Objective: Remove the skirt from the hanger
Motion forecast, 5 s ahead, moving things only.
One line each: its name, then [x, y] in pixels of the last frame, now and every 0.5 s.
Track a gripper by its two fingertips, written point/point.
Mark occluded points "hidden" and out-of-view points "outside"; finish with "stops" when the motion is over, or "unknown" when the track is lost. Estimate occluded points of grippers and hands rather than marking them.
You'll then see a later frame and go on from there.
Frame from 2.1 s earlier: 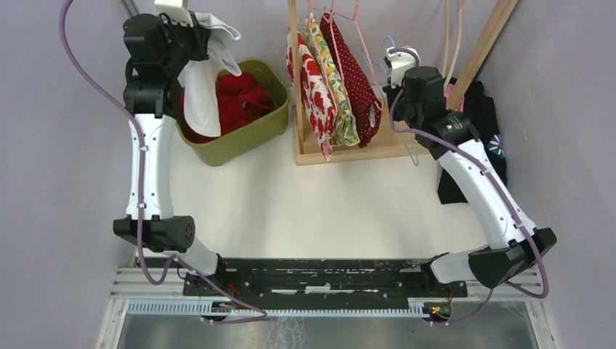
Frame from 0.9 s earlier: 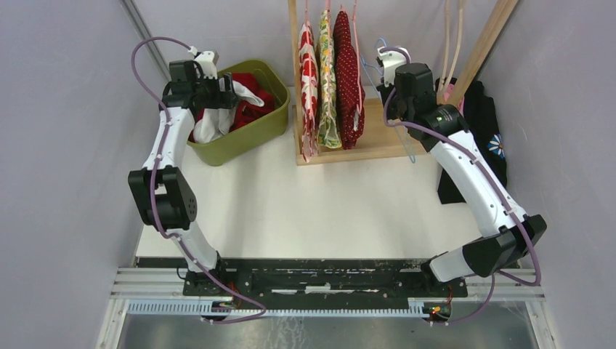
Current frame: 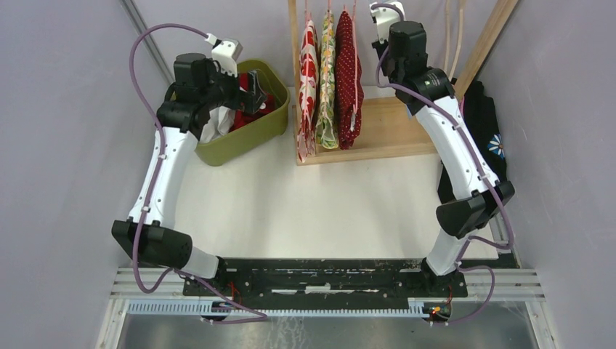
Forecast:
blue wire hanger: [397, 50] hidden hidden hidden hidden [425, 34] [437, 34] [442, 36] [447, 38] [450, 40] [454, 46]
robot's left gripper: [241, 88]/[266, 96] [241, 105]/[266, 112] [238, 107]/[263, 114] [237, 109]/[263, 116] [236, 110]/[262, 117] [236, 112]/[262, 119] [237, 116]/[263, 123] [235, 115]/[261, 122] [226, 113]/[254, 118] stops
robot's right gripper: [393, 52]/[393, 52] [410, 28]/[410, 28] [415, 24]/[415, 24] [425, 27]/[425, 27] [440, 29]/[440, 29] [434, 35]/[448, 34] [450, 32]/[471, 30] [436, 51]/[456, 47] [385, 54]/[399, 49] [371, 48]/[385, 42] [360, 41]/[375, 36]

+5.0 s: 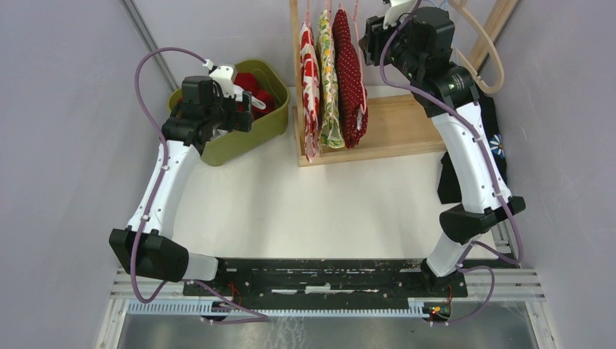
blue wire hanger: [454, 46] [450, 48] [443, 48] [443, 48] [443, 47] [443, 45] stops
dark red polka-dot skirt: [351, 82] [351, 82] [350, 81] [353, 81] [356, 82] [359, 79] [365, 78] [375, 110] [380, 132] [379, 138] [378, 140]
pink wire hanger: [356, 52] [356, 52] [355, 52] [359, 51] [362, 51] [365, 47] [374, 49] [384, 79] [390, 99] [389, 107] [387, 109]
robot's left gripper: [225, 114]/[253, 118] [224, 114]/[252, 119] [223, 117]/[251, 121] [221, 118]/[250, 122] [221, 120]/[249, 124] [221, 120]/[249, 124] [221, 120]/[250, 124] [256, 116]/[282, 129] [327, 142]/[348, 163] [357, 143]/[380, 163] [385, 152]/[406, 176]
robot's right gripper: [359, 41]/[374, 36] [343, 42]/[357, 37] [342, 41]/[350, 38] [353, 39]/[353, 39] [357, 38]/[357, 38] [364, 30]/[364, 30] [378, 17]/[378, 17] [381, 67]/[381, 67] [391, 82]/[391, 82] [387, 98]/[387, 98] [385, 97]/[385, 97]

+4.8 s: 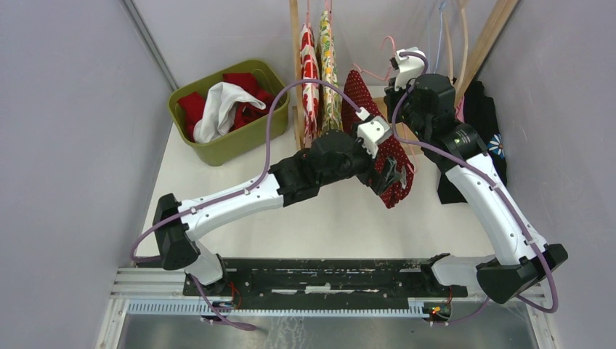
dark red polka-dot skirt: [378, 140] [378, 141] [374, 139] [369, 140] [340, 132] [211, 124] [192, 117] [247, 113] [213, 95] [187, 74] [178, 62]
pink wire hanger: [387, 109] [386, 109] [384, 107] [382, 106] [381, 103] [383, 100] [381, 95] [378, 94] [378, 90] [379, 85] [381, 82]
robot's left gripper: [379, 150]/[401, 173] [382, 148]/[404, 170] [387, 151]/[389, 153] [365, 148]/[365, 148] [342, 94]/[342, 94] [132, 27]/[132, 27] [192, 2]/[192, 2] [204, 12]/[204, 12] outside outside outside
robot's right gripper: [386, 97]/[386, 97] [384, 98]/[384, 98] [383, 98]/[383, 98] [381, 97]/[381, 97] [378, 94]/[378, 94] [377, 93]/[377, 93] [375, 89]/[375, 89] [373, 88]/[373, 88] [374, 83]/[374, 83] [376, 77]/[376, 77] [380, 76]/[380, 76]

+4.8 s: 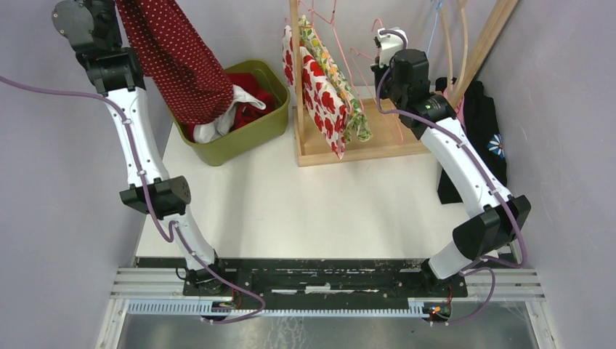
blue wire hanger: [433, 43] [436, 43] [436, 43] [437, 43] [437, 43] [439, 43] [442, 43] [444, 43] [439, 39] [429, 30] hidden
dark red polka-dot skirt: [178, 60] [188, 66] [218, 73] [223, 97] stops
pink wire hanger: [380, 82] [381, 83] [385, 85] [393, 81] [397, 66] [401, 49] [407, 38] [413, 37] [419, 38] [425, 40] [415, 30]
white skirt with red flowers: [317, 91] [313, 91] [311, 91] stops
robot's left gripper: outside outside [238, 20]/[238, 20] [231, 83]/[231, 83] [208, 78]/[233, 77] [218, 76]/[245, 77] [219, 87]/[246, 88] [219, 92]/[246, 93] [219, 96]/[246, 97] [221, 97]/[248, 99] [223, 99]/[251, 102]
robot's right gripper: [379, 77]/[379, 77] [381, 77]/[381, 77] [381, 84]/[381, 84] [390, 83]/[390, 83] [399, 46]/[399, 46] [398, 23]/[398, 23] [404, 16]/[404, 16] [416, 20]/[416, 20] [411, 30]/[427, 27] [429, 19]/[452, 16] [409, 27]/[433, 22]

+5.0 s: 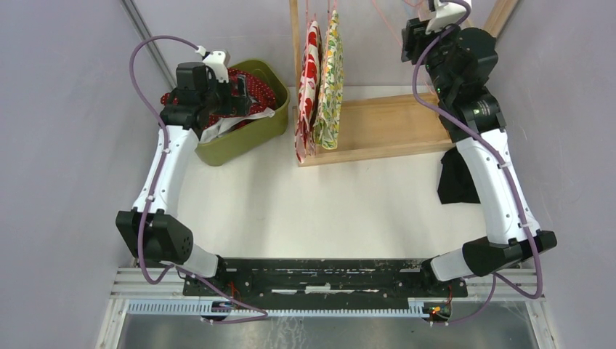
blue wire hanger: hidden [456, 46] [442, 48] [437, 47] [432, 45] [430, 44] [431, 44] [431, 44] [433, 44] stops
pink wire hanger: [414, 29] [438, 43] [417, 46] stops
lemon-print skirt: [329, 84] [329, 84] [329, 84] [330, 84] [336, 81] [344, 81] [353, 92] [366, 114] [382, 137] [396, 158] [393, 167]
pink wire hanger: [329, 54] [329, 54] [329, 54] [330, 54] [337, 53] [345, 54] [355, 62] [368, 81] [387, 101] [404, 119] [401, 132]
robot's left gripper: [224, 100]/[251, 103] [222, 100]/[249, 103] [222, 100]/[250, 103] [220, 99]/[249, 103] [219, 101]/[248, 105] [218, 101]/[247, 105] [218, 101]/[247, 105] [243, 102]/[270, 111] [288, 118]/[313, 134] [290, 119]/[316, 134] [293, 124]/[320, 140]
robot's right gripper: [403, 29]/[426, 23] [333, 47]/[351, 39] [317, 41]/[335, 33] [320, 33]/[335, 28] [335, 26]/[335, 26] [339, 26]/[339, 26] [351, 11]/[351, 11] [357, 55]/[357, 55] [373, 68]/[373, 68] [403, 100]/[403, 100] [402, 132]/[402, 132]

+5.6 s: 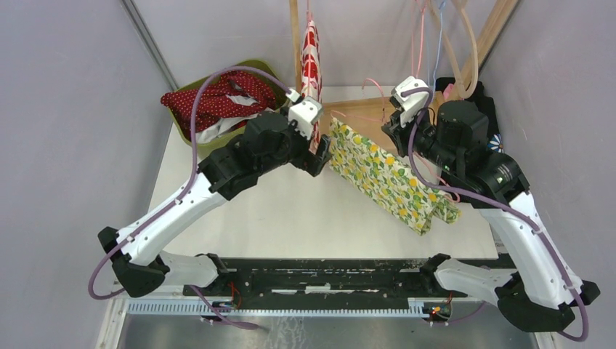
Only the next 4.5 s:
lemon-print skirt: [390, 177] [377, 148] [363, 120] [358, 110] [359, 110] [367, 132] [341, 150] [242, 150] [244, 141] [224, 118]
pink wire hanger: [398, 148] [383, 118] [369, 91] [364, 79] [363, 79] [363, 92] [372, 101] [381, 93] [373, 78] [374, 73]
robot's left gripper: [307, 136]/[332, 155] [340, 143]/[365, 164] [363, 152]/[389, 173] [362, 151]/[389, 169] [368, 150]/[376, 154] [367, 145]/[367, 145] [327, 118]/[327, 118] [242, 103]/[242, 103] [215, 85]/[215, 85] [197, 43]/[197, 43]
robot's right gripper: [383, 125]/[383, 125] [377, 91]/[377, 91] [362, 70]/[362, 70] [358, 61]/[358, 61] [356, 64]/[356, 64] [359, 73]/[359, 73] [363, 86]/[363, 86] [381, 81]/[381, 81] [372, 64]/[372, 64] [372, 57]/[372, 57]

